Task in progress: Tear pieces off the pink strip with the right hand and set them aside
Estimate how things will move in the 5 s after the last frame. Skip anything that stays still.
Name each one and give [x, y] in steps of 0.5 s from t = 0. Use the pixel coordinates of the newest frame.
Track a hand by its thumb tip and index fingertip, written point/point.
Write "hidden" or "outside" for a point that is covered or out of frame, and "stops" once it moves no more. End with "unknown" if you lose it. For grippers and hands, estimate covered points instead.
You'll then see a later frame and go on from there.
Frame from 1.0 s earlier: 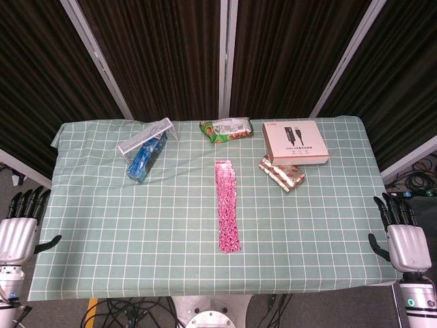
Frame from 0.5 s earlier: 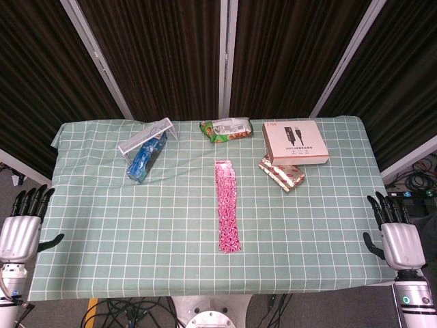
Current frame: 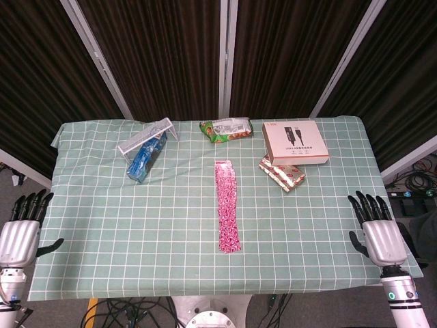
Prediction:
pink patterned playing card: [229, 239] [229, 239] [229, 239] [229, 239] [229, 239] [230, 239] [234, 236] [251, 225] [270, 220] stops
left robot hand: [63, 240]/[53, 193] [56, 243]/[44, 196] [42, 241]/[24, 194] [33, 239]/[13, 193] [31, 238]/[12, 191] [31, 239]/[11, 192] [30, 239]/[11, 193] [32, 239]/[13, 193] [33, 238]/[13, 192] [26, 237]/[4, 190] [23, 238]/[1, 191]
right robot hand: [351, 232]/[349, 197] [306, 234]/[288, 207] [268, 251]/[252, 238] [256, 251]/[238, 235] [248, 248]/[229, 232] [247, 249]/[229, 233] [256, 248]/[240, 232] [273, 245]/[260, 228] [289, 240]/[276, 222] [274, 242]/[259, 224] [250, 249]/[235, 234]

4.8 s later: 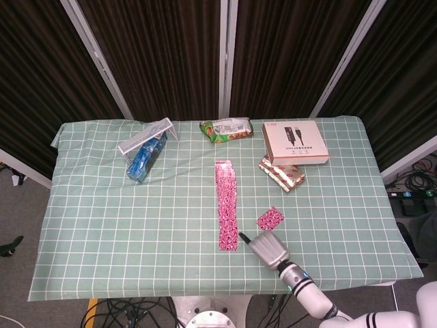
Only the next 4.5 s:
pink patterned playing card: [228, 237] [226, 236] [239, 238] [262, 238] [272, 242] [277, 243] [277, 243] [280, 248] [286, 254] [288, 256]
left robot hand: [22, 237]/[0, 191] [24, 239]/[2, 193] [27, 240]/[6, 193] [31, 239]/[12, 193] [36, 239]/[17, 192] [37, 238]/[18, 191] [35, 239]/[17, 192] [36, 239]/[18, 193] [38, 239]/[19, 192] [41, 239]/[24, 192]
right robot hand: [255, 249]/[240, 234] [242, 249]/[227, 234] [257, 251]/[242, 236] [277, 252]/[264, 236] [301, 258]/[288, 241] [300, 256]/[287, 238] [289, 253]/[276, 236] [290, 258]/[277, 242] [296, 261]/[282, 244] [330, 239]/[317, 214]

